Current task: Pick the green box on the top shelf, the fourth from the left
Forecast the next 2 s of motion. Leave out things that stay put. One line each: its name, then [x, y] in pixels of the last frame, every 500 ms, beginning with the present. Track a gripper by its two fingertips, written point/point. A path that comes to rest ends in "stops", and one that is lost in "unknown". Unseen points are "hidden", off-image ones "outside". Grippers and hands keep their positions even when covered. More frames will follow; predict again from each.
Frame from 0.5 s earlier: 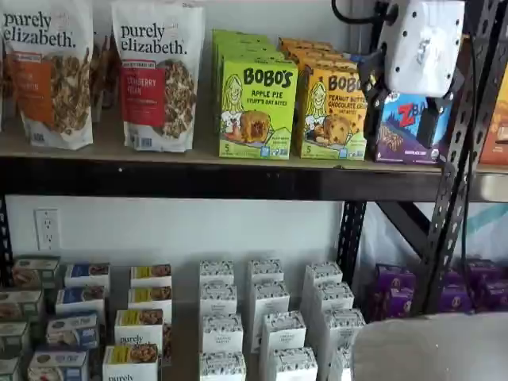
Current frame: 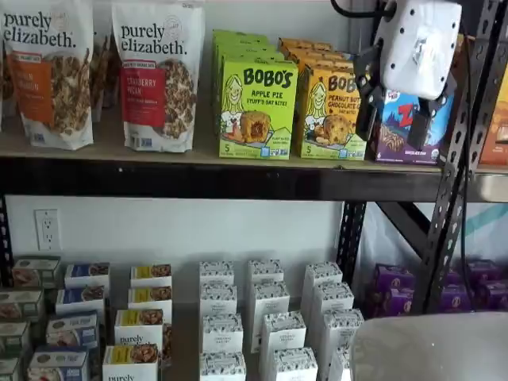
white gripper with black fingers: [363, 140]/[416, 149] [344, 134]/[395, 144] [318, 122]/[368, 132] [297, 110]/[347, 118] [285, 98]/[333, 106]

